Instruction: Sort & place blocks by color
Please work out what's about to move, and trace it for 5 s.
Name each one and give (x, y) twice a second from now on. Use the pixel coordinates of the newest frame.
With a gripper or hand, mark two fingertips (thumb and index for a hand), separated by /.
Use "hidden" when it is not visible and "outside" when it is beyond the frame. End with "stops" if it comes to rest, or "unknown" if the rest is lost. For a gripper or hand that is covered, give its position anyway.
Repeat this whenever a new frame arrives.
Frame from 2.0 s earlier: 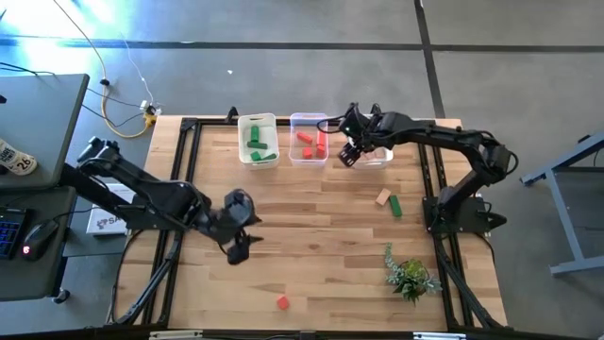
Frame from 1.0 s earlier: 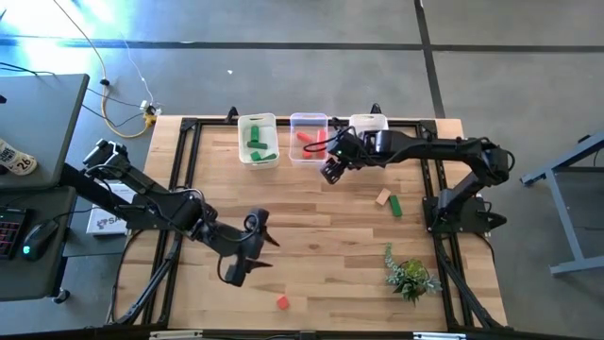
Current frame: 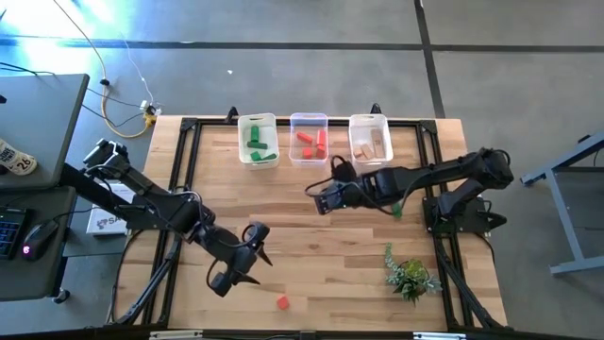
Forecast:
robot's left gripper: (272, 267)/(261, 283) (263, 271)/(251, 286) (263, 260)/(256, 277) (253, 255)/(251, 273) (248, 274)/(247, 292) (259, 285)/(256, 303) (251, 256)/(251, 274) (253, 216)/(257, 232) (253, 213)/(259, 225) (254, 207)/(262, 218) (254, 206)/(262, 216)
robot's right gripper: (321, 193)/(334, 187) (321, 205)/(334, 199) (322, 211)/(335, 206) (323, 213)/(335, 208) (322, 218)/(334, 212) (313, 226)/(326, 219) (287, 257)/(292, 242) (286, 283)/(282, 266) (288, 293)/(281, 276) (288, 305)/(281, 290) (289, 314)/(280, 299)

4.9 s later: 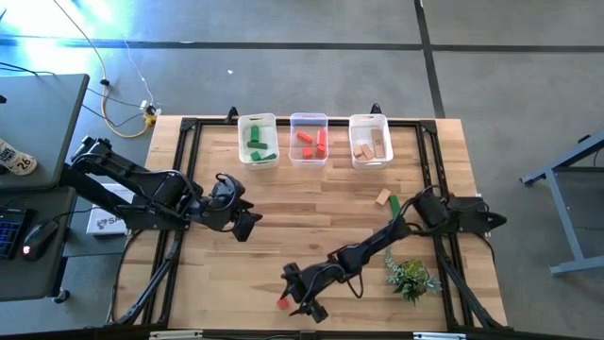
robot's left gripper: (254, 206)/(262, 216) (254, 206)/(262, 216) (253, 206)/(261, 216) (253, 206)/(261, 216) (252, 207)/(260, 217) (251, 198)/(259, 209) (250, 174)/(260, 185) (241, 144)/(252, 156) (235, 128)/(246, 140) (238, 130)/(248, 141) (241, 128)/(251, 139)
robot's right gripper: (289, 315)/(280, 300) (286, 311)/(279, 295) (281, 313)/(274, 298) (280, 308)/(278, 301) (278, 307)/(277, 300) (278, 283)/(279, 276) (282, 251)/(285, 245) (288, 194)/(292, 188) (295, 156)/(300, 152) (308, 139)/(313, 136) (309, 144)/(315, 138)

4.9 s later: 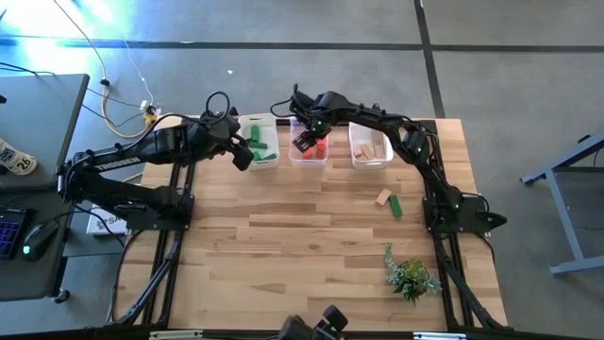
robot's right gripper: (309, 144)/(315, 139) (307, 137)/(315, 131) (321, 137)/(328, 128) (322, 145)/(329, 135) (357, 156)/(367, 149) (376, 175)/(388, 171) (382, 186)/(393, 182) (396, 195)/(408, 192) (401, 203)/(413, 201) (397, 214)/(409, 212) (395, 212)/(406, 211)

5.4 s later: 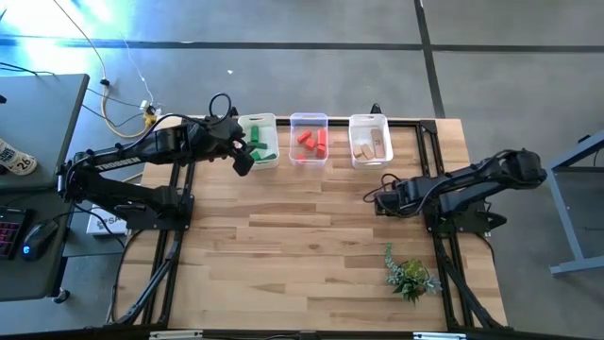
green rectangular block: hidden hidden hidden hidden (339, 174) (301, 163) (289, 167) (285, 171) hidden hidden hidden
robot's left gripper: (246, 135)/(255, 147) (246, 135)/(255, 146) (248, 134)/(257, 145) (252, 141)/(261, 152) (256, 152)/(264, 161) (257, 155)/(266, 160) (263, 162)/(273, 165) (268, 164)/(278, 167) (273, 161)/(282, 164) (276, 164)/(285, 167) (279, 165)/(284, 167)
robot's right gripper: (392, 211)/(403, 211) (394, 211)/(398, 211) (389, 210)/(393, 210) (371, 200)/(375, 200) (339, 182)/(343, 181) (307, 171)/(310, 167) (291, 174)/(293, 170) (293, 174)/(294, 169) (291, 173)/(293, 168) (285, 173)/(286, 168) (285, 171)/(287, 166)

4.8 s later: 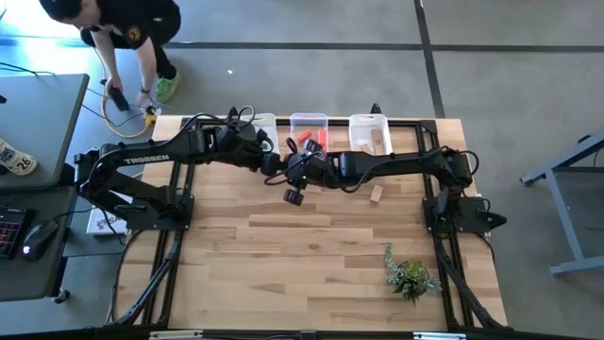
hand on the left: (121, 92)/(109, 95) (120, 92)/(111, 94) (138, 102)/(135, 109) (134, 102)/(130, 107) (129, 101)/(126, 106) (128, 89)/(123, 94) (137, 80)/(132, 84) (142, 90)/(138, 95) (143, 100)/(141, 106) stops
hand on the right: (141, 106)/(145, 110) (137, 108)/(142, 113) (135, 110)/(140, 115) (134, 109)/(137, 114) (132, 108)/(135, 113) (125, 96)/(124, 102) (136, 92)/(135, 98) (135, 95)/(136, 102) (137, 110)/(142, 116) stops
robot's left gripper: (279, 164)/(285, 166) (282, 164)/(283, 165) (282, 164)/(283, 165) (274, 160)/(275, 162) (260, 144)/(262, 146) (255, 141)/(256, 143) (252, 137)/(255, 140) (251, 132)/(258, 138) (256, 119)/(262, 125) (262, 116)/(269, 123) (263, 116)/(270, 122)
robot's right gripper: (285, 172)/(287, 167) (285, 170)/(288, 165) (285, 173)/(289, 165) (294, 178)/(304, 168) (312, 180)/(323, 172) (337, 174)/(348, 165) (357, 176)/(367, 166) (372, 188)/(381, 178) (377, 193)/(391, 189) (370, 195)/(383, 196) (370, 197)/(382, 199)

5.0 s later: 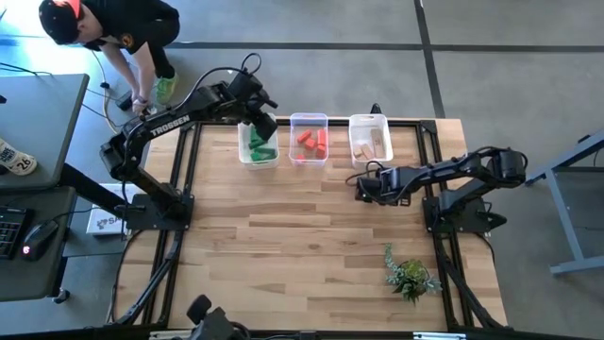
black power adapter: (127, 100) (124, 86) (120, 73) (119, 66) (120, 70) hidden hidden hidden hidden hidden hidden
hand on the left: (143, 100)/(141, 106) (133, 86)/(129, 91) (122, 71)/(118, 77) (117, 63)/(113, 70) (121, 66)/(116, 74) (121, 73)/(118, 81) (120, 75)/(118, 81) (118, 71)/(116, 77) (117, 65)/(114, 72) (116, 60)/(112, 68) (115, 59)/(111, 67)
hand on the right: (137, 110)/(142, 115) (131, 97)/(134, 103) (126, 84)/(127, 91) (123, 76)/(123, 82) (124, 73)/(122, 81) (121, 71)/(120, 78) (119, 70)/(120, 77) (117, 68)/(118, 76) (115, 66)/(116, 74) stops
robot's left gripper: (263, 116)/(270, 122) (266, 112)/(273, 118) (266, 112)/(273, 118) (270, 116)/(276, 123) (265, 118)/(271, 124) (260, 130)/(266, 135) (249, 144)/(253, 151) (239, 159)/(241, 167) (233, 172)/(233, 181) stops
robot's right gripper: (370, 197)/(382, 199) (370, 189)/(383, 188) (370, 190)/(378, 189) (358, 182)/(359, 181) (360, 138)/(362, 138) (367, 136)/(371, 135) (358, 131)/(366, 129) (337, 134)/(345, 132) (318, 155)/(326, 151) (341, 146)/(349, 140) (373, 162)/(378, 155)

